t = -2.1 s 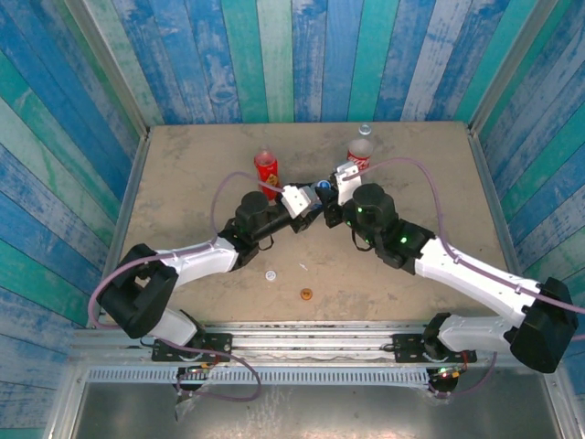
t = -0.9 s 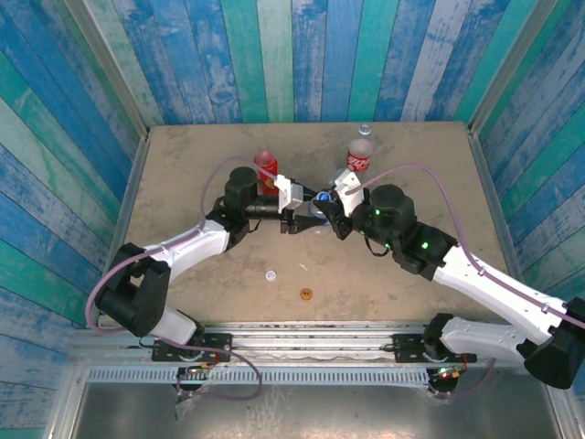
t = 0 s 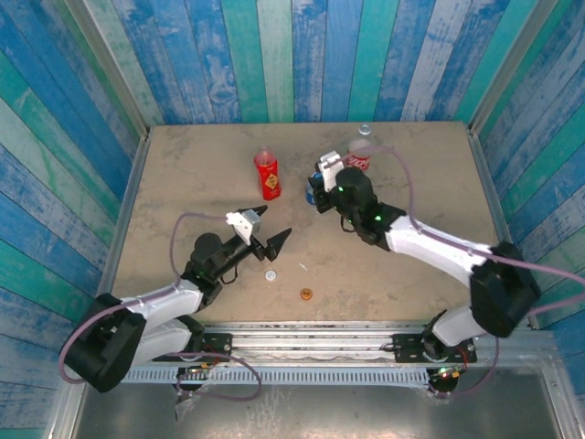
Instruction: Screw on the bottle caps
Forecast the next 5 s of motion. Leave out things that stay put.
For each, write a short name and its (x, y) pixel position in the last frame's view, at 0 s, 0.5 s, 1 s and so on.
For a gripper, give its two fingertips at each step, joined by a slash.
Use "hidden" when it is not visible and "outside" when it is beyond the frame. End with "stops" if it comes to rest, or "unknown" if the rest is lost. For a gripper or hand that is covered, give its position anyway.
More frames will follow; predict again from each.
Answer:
blue-label clear bottle: (314, 191) (299, 166) (299, 165) (300, 167) (300, 167) (300, 167) (300, 167) hidden (300, 167) stops
red bottle with yellow logo: (268, 174) (268, 174) (268, 174) (268, 174) (268, 174) (268, 174) (269, 176) (278, 192) (299, 221) stops
robot's left gripper: (268, 208)/(290, 229) (258, 210)/(282, 229) (255, 210)/(280, 227) (255, 212)/(280, 229) (254, 211)/(279, 228) (254, 212)/(279, 229) (254, 212)/(279, 229) (259, 212)/(283, 231) (278, 201)/(298, 225) (291, 199)/(306, 222) (299, 198)/(310, 216)
robot's right gripper: (311, 179)/(320, 174) (293, 151)/(301, 148) (293, 149)/(302, 146) (288, 145)/(305, 138) (264, 146)/(286, 131) (254, 146)/(269, 134) (257, 150)/(264, 144) (269, 168)/(275, 162) (293, 198)/(299, 191) stops

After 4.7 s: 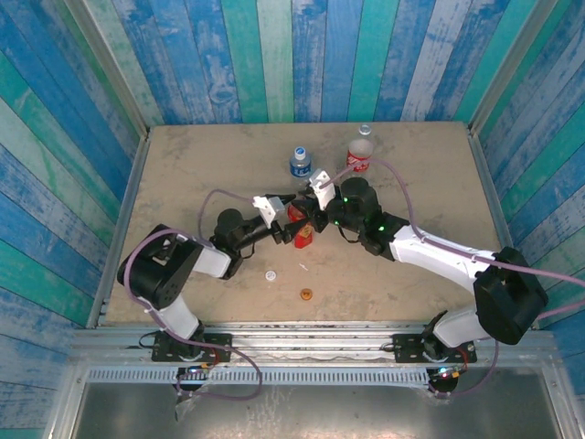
orange bottle cap: (306, 294) (306, 294) (306, 294) (306, 294) (306, 294) (306, 294) (306, 294) (307, 288) (308, 271) (310, 230) hidden
robot's right gripper: (293, 202)/(299, 196) (294, 201)/(299, 194) (299, 204)/(314, 187) (303, 271)/(316, 253) (302, 298)/(310, 284) (302, 299)/(307, 289) (302, 297)/(307, 290) (301, 297)/(305, 289) (305, 276)/(310, 269) (305, 226)/(312, 218) (297, 200)/(304, 194)

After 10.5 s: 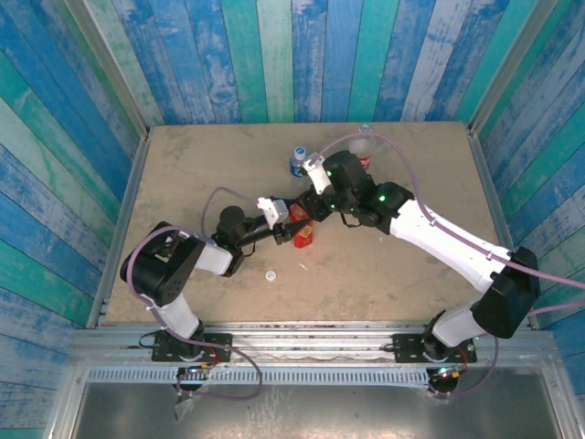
red bottle with yellow logo: (302, 224) (302, 224) (302, 224) (301, 224) (301, 223) (303, 229) (305, 234) (305, 240) stops
orange bottle cap: (301, 200) (301, 200) (300, 200) (299, 199) (299, 198) (302, 203) (305, 208) (306, 213) (307, 217) (306, 216) hidden
robot's left gripper: (301, 202)/(310, 219) (301, 202)/(310, 219) (301, 202)/(310, 219) (301, 202)/(309, 219) (301, 202)/(309, 218) (303, 206)/(310, 224) (309, 214)/(313, 232) (311, 222)/(313, 241) stops
robot's right gripper: (297, 200)/(312, 189) (302, 196)/(311, 190) (302, 195)/(310, 190) (299, 194)/(306, 190) (299, 194)/(305, 190) (300, 196)/(308, 191) (303, 204)/(316, 191) (304, 225)/(311, 205) (303, 223)/(307, 210) stops

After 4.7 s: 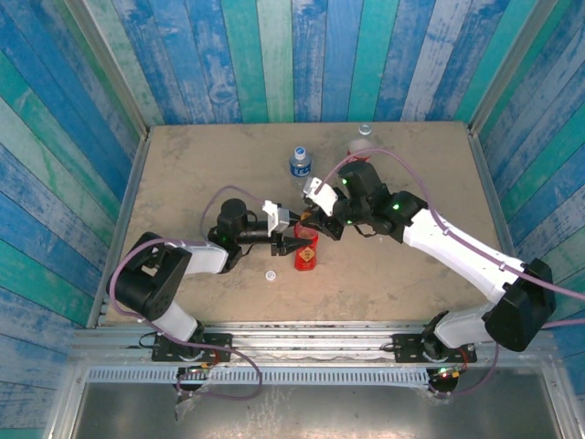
robot's right gripper: (303, 223)/(307, 214) (301, 219)/(307, 212) (300, 217)/(307, 211) (301, 219)/(309, 213) (302, 220)/(310, 214) (302, 221)/(311, 214) (308, 229)/(318, 221) (310, 227)/(325, 215) (304, 209)/(317, 200) (303, 212)/(314, 205) (304, 214)/(314, 207)

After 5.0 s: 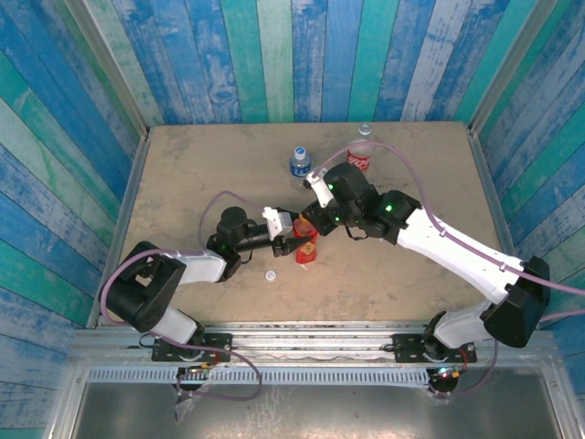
red bottle with yellow logo: (305, 239) (305, 239) (305, 239) (305, 240) (306, 241) (308, 245) stops
orange bottle cap: (304, 216) (304, 216) (305, 217) (305, 220) (305, 221) (309, 225) (314, 230) (315, 232) (315, 231) (313, 228) hidden
robot's left gripper: (307, 218)/(313, 237) (307, 218)/(312, 237) (307, 218)/(312, 238) (307, 220)/(312, 240) (308, 221)/(312, 240) (308, 221)/(313, 241) (318, 231)/(318, 252) (319, 233)/(319, 254) (319, 233)/(319, 254) (317, 230)/(319, 250) (315, 227)/(318, 246)
robot's right gripper: (304, 214)/(314, 207) (303, 215)/(313, 208) (303, 213)/(306, 211) (306, 218)/(309, 216) (307, 223)/(311, 220) (308, 235)/(319, 222) (321, 243)/(320, 223) (317, 241)/(315, 225) (316, 238)/(315, 227) (313, 235)/(315, 226) (307, 230)/(315, 224)

